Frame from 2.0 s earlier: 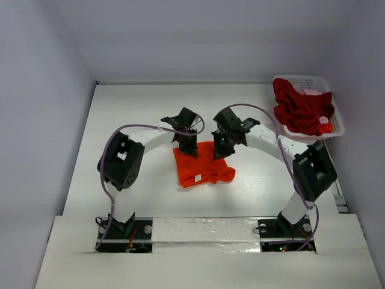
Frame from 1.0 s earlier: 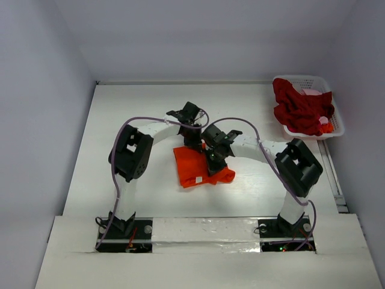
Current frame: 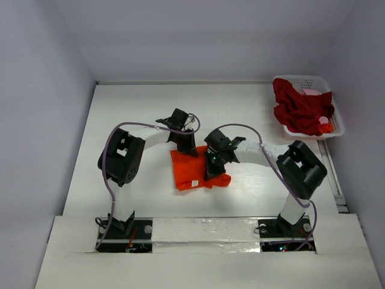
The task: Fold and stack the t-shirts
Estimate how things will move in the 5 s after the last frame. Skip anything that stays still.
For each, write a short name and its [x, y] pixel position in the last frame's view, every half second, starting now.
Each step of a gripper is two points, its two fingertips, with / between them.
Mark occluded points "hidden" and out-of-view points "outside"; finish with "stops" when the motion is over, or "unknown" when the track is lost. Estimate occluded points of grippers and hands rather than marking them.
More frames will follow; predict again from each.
orange t-shirt: [198, 169] [200, 167] [206, 165] [210, 166] [212, 170] [211, 170] [211, 169] [210, 168] [209, 167] [209, 171] [210, 171]
left gripper: [198, 156]/[196, 157] [196, 159]/[194, 161] [195, 167]/[194, 168] [200, 178]/[198, 179] [209, 181]/[207, 182] [205, 166]/[203, 166] [204, 156]/[202, 157] [205, 154]/[204, 155] [208, 154]/[206, 155] [201, 163]/[199, 163] [198, 167]/[196, 168]
right gripper: [205, 179]/[206, 181] [212, 170]/[213, 171] [215, 154]/[217, 155] [209, 145]/[211, 146] [208, 137]/[210, 139] [216, 129]/[218, 130] [227, 160]/[228, 162] [225, 170]/[227, 171] [220, 173]/[222, 174] [217, 166]/[218, 167] [213, 159]/[215, 161]

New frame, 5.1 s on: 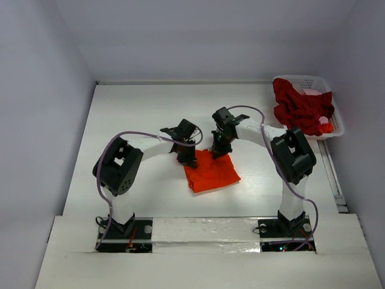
orange t-shirt: [210, 170] [204, 158] [203, 151] [202, 144] [201, 137] stops
left gripper: [197, 167]/[196, 169] [195, 149]/[193, 151] [193, 143]/[191, 144] [191, 136]/[190, 137] [190, 131]/[188, 131] [189, 129]/[187, 129] [188, 130]/[186, 131] [186, 131]/[184, 132] [182, 127]/[180, 128] [182, 118]/[179, 119] [190, 110]/[177, 114]
right gripper: [212, 158]/[214, 160] [212, 151]/[214, 152] [211, 143]/[213, 144] [210, 135]/[212, 137] [210, 129]/[212, 130] [209, 126]/[211, 128] [210, 125]/[212, 126] [209, 124]/[211, 125] [211, 122]/[213, 123] [215, 113]/[216, 114] [210, 97]/[222, 100]

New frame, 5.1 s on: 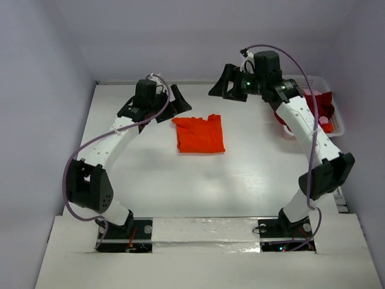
left gripper: [192, 108]/[177, 114] [213, 97]/[194, 107] [223, 94]/[201, 105] [229, 95]/[206, 105] [231, 102]/[210, 111] [229, 99]/[215, 107] [228, 96]/[221, 104] [228, 94]/[226, 101] [229, 92]/[232, 98] [233, 92]/[238, 100] [236, 89]/[242, 98]
right gripper: [208, 94]/[223, 98] [213, 70]/[235, 82] [218, 63]/[234, 77] [223, 56]/[226, 71] [223, 55]/[228, 75] [224, 57]/[230, 80] [226, 59]/[232, 85] [226, 61]/[237, 88] [227, 63]/[241, 90] [232, 62]/[249, 95] [241, 64]/[257, 103]

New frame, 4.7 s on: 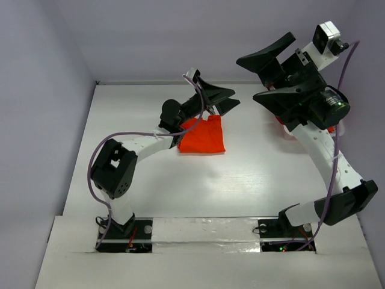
right gripper: [236, 61]/[253, 97] [244, 66]/[259, 107] [243, 68]/[260, 108] [244, 67]/[262, 109] [239, 67]/[257, 104] [238, 66]/[257, 103] [239, 66]/[258, 103] [239, 65]/[258, 103] [240, 65]/[259, 104] stops

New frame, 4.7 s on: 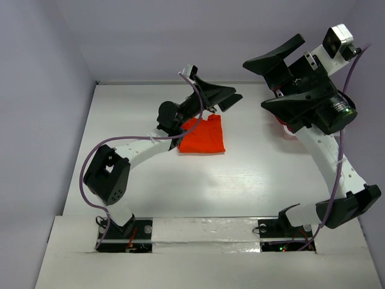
right gripper: [242, 65]/[260, 105] [243, 65]/[261, 106] [245, 66]/[262, 107] [246, 66]/[263, 107] [246, 66]/[263, 108] [246, 66]/[263, 108] [247, 67]/[263, 108] [248, 68]/[265, 110] stops

